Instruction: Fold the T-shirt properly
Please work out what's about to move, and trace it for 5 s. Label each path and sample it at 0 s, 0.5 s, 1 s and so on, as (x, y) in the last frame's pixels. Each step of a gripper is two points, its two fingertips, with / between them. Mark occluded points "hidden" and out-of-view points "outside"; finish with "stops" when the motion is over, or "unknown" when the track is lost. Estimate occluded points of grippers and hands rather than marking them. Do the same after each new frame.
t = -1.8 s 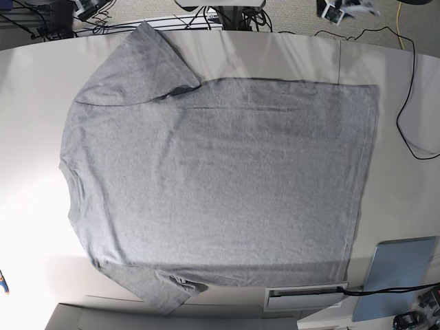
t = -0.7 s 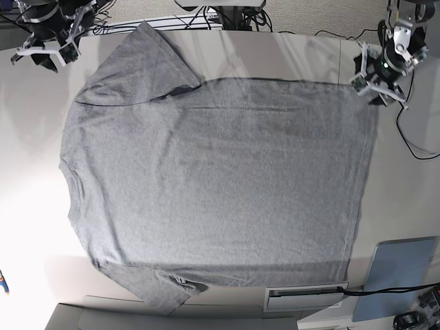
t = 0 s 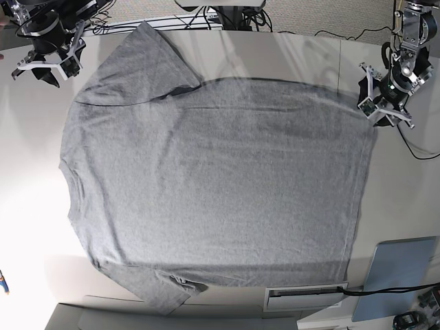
grey T-shirt: (210, 175) (210, 175) (210, 175) (210, 176) (208, 169) (211, 150) (213, 140) (213, 154) (213, 166) (214, 172) (214, 172)
robot's left gripper: (371, 120)/(359, 104) (357, 104)/(356, 103) (355, 104)/(354, 102) (355, 104)/(354, 103) (358, 103)/(357, 102) (358, 47)/(357, 46) (363, 42)/(362, 41) (376, 95)/(375, 94) (368, 116)/(366, 115) (367, 135)/(365, 134) (368, 141)/(366, 141)
robot's right gripper: (69, 69)/(54, 79) (71, 58)/(60, 72) (89, 67)/(83, 81) (105, 82)/(99, 96) (94, 83)/(93, 85) (87, 62)/(86, 63) (83, 46)/(83, 47) (76, 84)/(75, 86) (73, 115)/(72, 116) (75, 134)/(74, 135) (81, 135)/(80, 137)

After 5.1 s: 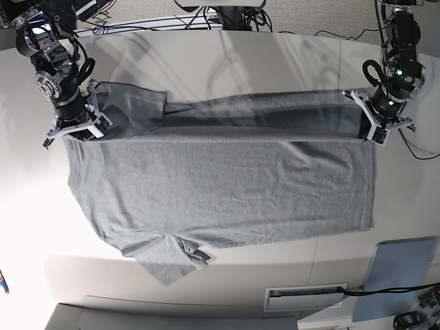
grey T-shirt: (214, 172) (214, 171) (213, 159) (212, 147) (211, 137) (212, 132) (209, 127) (205, 119) stops
robot's left gripper: (365, 141)/(363, 140) (382, 141)/(364, 135) (347, 129)/(347, 129) (344, 101)/(344, 101) (345, 60)/(344, 59) (345, 61)/(345, 61) (345, 62)/(345, 62) (342, 59)/(342, 59) (353, 80)/(346, 77) (381, 155)/(361, 152) (379, 173)/(363, 174)
robot's right gripper: (81, 134)/(79, 137) (74, 136)/(63, 146) (67, 132)/(66, 132) (69, 100)/(68, 100) (57, 62)/(56, 63) (61, 87)/(60, 87) (66, 66)/(66, 66) (64, 40)/(64, 40) (38, 90)/(38, 90) (40, 136)/(25, 139) (44, 142)/(30, 145)

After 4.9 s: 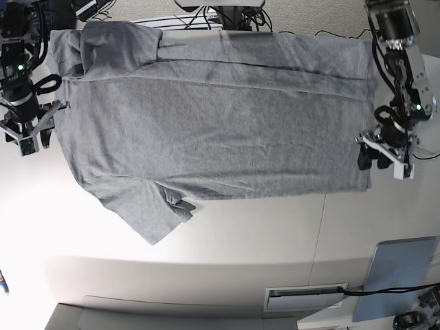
grey T-shirt: (204, 118) (204, 118) (204, 118) (204, 118) (203, 118) (203, 117) (203, 116) (203, 115) (204, 97) (205, 87) (204, 84)
robot's left gripper: (381, 168)/(364, 169) (372, 187)/(357, 190) (366, 184)/(351, 187) (350, 182)/(349, 182) (346, 182)/(345, 182) (346, 182)/(345, 182) (347, 183)/(346, 183) (347, 176)/(345, 175) (365, 148)/(364, 148) (367, 112)/(366, 112) (366, 105)/(365, 104)
robot's right gripper: (46, 140)/(32, 144) (68, 145)/(54, 150) (71, 153)/(58, 158) (72, 171)/(52, 176) (93, 209)/(76, 210) (120, 200)/(104, 201) (111, 199)/(110, 199) (87, 200)/(86, 200) (69, 159)/(68, 160) (69, 104)/(68, 104) (74, 84)/(73, 84)

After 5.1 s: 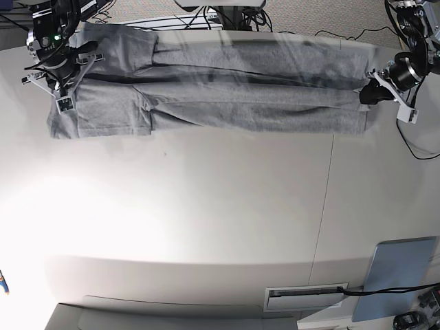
robot's left gripper: (366, 104)/(365, 104) (381, 111)/(367, 111) (374, 109)/(361, 110) (359, 98)/(356, 98) (386, 115)/(384, 114) (287, 101)/(284, 100) (253, 114)/(239, 108) (272, 116)/(255, 106) (257, 94)/(243, 83) (232, 106)/(219, 91) (241, 112)/(228, 98)
robot's right gripper: (72, 83)/(71, 83) (74, 79)/(64, 82) (74, 81)/(65, 83) (74, 82)/(65, 85) (76, 95)/(67, 97) (76, 95)/(66, 97) (76, 95)/(66, 97) (76, 95)/(66, 97) (76, 93)/(66, 95) (75, 93)/(60, 97) (90, 86)/(67, 88)

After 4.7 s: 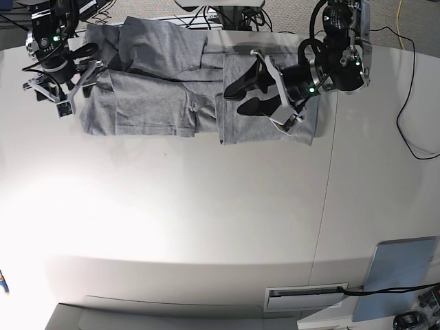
grey T-shirt: (197, 85) (197, 85) (197, 85) (196, 85) (197, 88) (203, 93) (224, 93) (228, 93) (235, 92) stops
robot's left gripper: (242, 112)/(229, 98) (241, 112)/(228, 98) (241, 112)/(228, 98) (241, 112)/(228, 98) (254, 111)/(240, 98) (263, 101)/(249, 92) (263, 102)/(249, 93) (266, 103)/(253, 92) (333, 128)/(318, 121) (282, 110)/(282, 110) (259, 133)/(259, 133)
robot's right gripper: (87, 90)/(64, 95) (88, 79)/(68, 77) (114, 77)/(99, 75) (131, 75)/(124, 75) (89, 92)/(86, 91) (195, 103)/(192, 105) (257, 106)/(254, 108) (294, 99)/(283, 106) (260, 131)/(247, 138) (137, 142)/(123, 143) (104, 126)/(91, 126)

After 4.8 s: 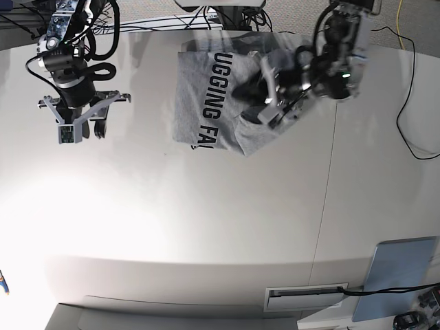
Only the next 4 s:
grey T-shirt: (236, 92) (238, 95) (240, 98) (244, 103) (251, 117) (246, 127) stops
robot's left gripper: (237, 101)/(237, 101) (293, 145)/(293, 145) (269, 62)/(269, 62) (296, 99)/(295, 99) (277, 151)/(277, 151) (304, 189)/(303, 189) (351, 134)/(350, 134) (338, 6)/(338, 6) outside
robot's right gripper: (105, 129)/(92, 129) (114, 127)/(101, 128) (164, 131)/(163, 132) (170, 117)/(169, 117) (213, 79)/(212, 79) (203, 95)/(203, 95) (126, 56)/(126, 56) outside outside

